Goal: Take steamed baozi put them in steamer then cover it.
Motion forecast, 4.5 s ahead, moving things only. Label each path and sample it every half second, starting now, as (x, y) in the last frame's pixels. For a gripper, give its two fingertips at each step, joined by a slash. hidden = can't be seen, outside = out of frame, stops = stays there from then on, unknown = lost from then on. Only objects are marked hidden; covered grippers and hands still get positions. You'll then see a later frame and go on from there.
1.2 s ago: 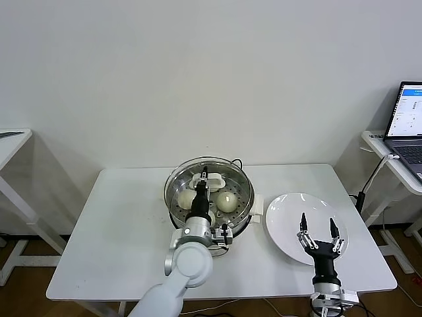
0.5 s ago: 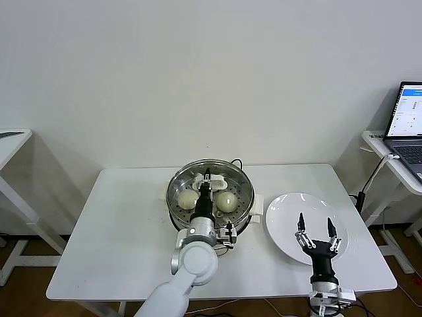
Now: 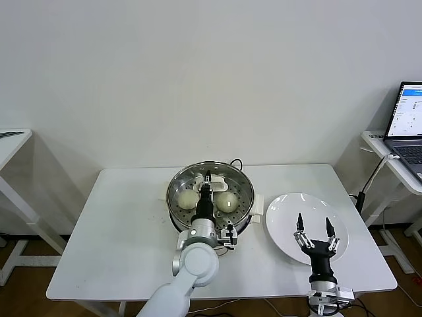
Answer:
robot's left gripper: (209, 172)/(209, 174) (209, 173)/(209, 176) (208, 172)/(209, 180) (197, 172)/(200, 190) (146, 173)/(170, 190) (114, 196)/(144, 206) (106, 205)/(138, 212) stops
robot's right gripper: (329, 219)/(302, 214) (329, 219)/(302, 214) (328, 219)/(301, 214) (327, 218)/(301, 214) (326, 214)/(298, 211) (323, 209)/(295, 206) (322, 208)/(293, 206) (322, 209)/(293, 207) stops

